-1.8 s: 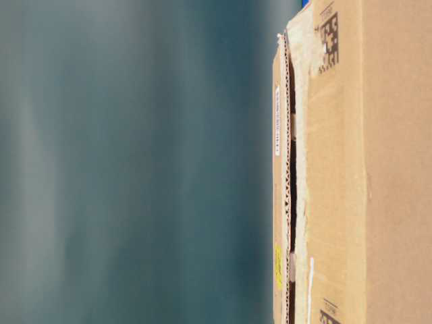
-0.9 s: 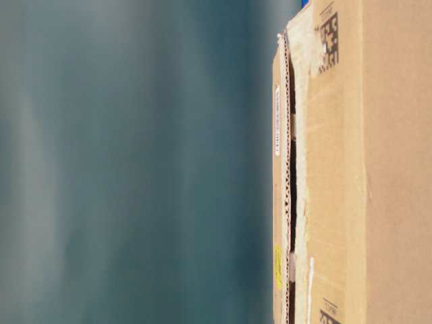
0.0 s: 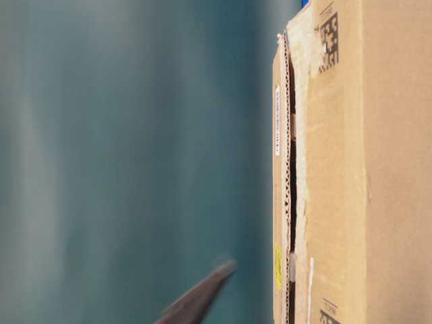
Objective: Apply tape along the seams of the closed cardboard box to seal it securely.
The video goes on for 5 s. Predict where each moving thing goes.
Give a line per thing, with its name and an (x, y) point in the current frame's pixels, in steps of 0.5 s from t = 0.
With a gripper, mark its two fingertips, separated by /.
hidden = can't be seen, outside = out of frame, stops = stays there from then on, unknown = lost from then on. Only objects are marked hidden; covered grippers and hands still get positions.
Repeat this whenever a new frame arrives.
strip of brown tape: hidden hidden hidden hidden hidden (390, 69) (254, 108) (261, 131) (275, 153) (288, 175) (288, 177)
left gripper: (234, 263)/(270, 323) outside outside outside outside (331, 91)/(344, 107) (192, 138)/(201, 145) (213, 165)/(220, 172) (241, 191)/(247, 198) (270, 216)/(274, 224) (272, 218)/(276, 226)
right gripper: outside outside outside outside outside outside outside outside outside (156, 40)/(167, 40) (175, 116)/(185, 113)

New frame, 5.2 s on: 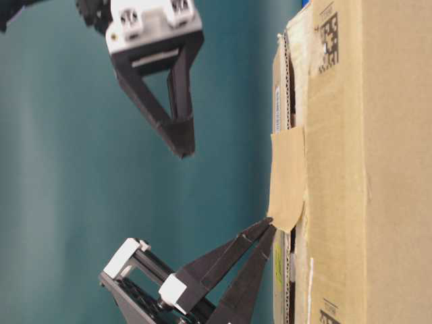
strip of brown tape: (288, 178) (286, 179) (288, 180) (291, 184) (293, 187) (292, 187) (291, 188) (290, 188) (289, 188) (294, 188) (298, 188)
left gripper: (271, 218)/(275, 226) (273, 219)/(277, 227) (274, 220)/(278, 228) (261, 211)/(286, 232) (230, 197)/(284, 239) (212, 204)/(263, 242) (193, 212)/(241, 245) (185, 213)/(219, 235) (200, 205)/(208, 210) (248, 203)/(254, 207) (295, 201)/(300, 205)
right gripper: (183, 157)/(192, 154) (221, 171)/(234, 167) (277, 180)/(288, 175) (292, 184)/(302, 180) (281, 181)/(291, 177) (253, 172)/(263, 168) (225, 164)/(235, 160) (209, 167)/(219, 163) (219, 185)/(227, 181) (254, 182)/(262, 178) (290, 179)/(297, 176)

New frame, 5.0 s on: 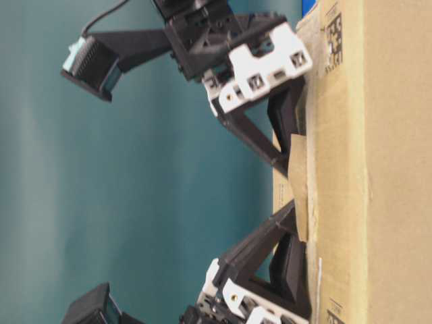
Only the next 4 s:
left gripper: (296, 200)/(301, 205) (302, 194)/(308, 198) (307, 187)/(314, 192) (313, 180)/(321, 185) (313, 210)/(321, 214) (284, 223)/(290, 227) outside outside outside
right gripper: (291, 179)/(298, 176) (294, 185)/(303, 182) (298, 192)/(307, 188) (302, 198)/(311, 194) (311, 166)/(320, 162) (286, 131)/(294, 128) outside outside outside

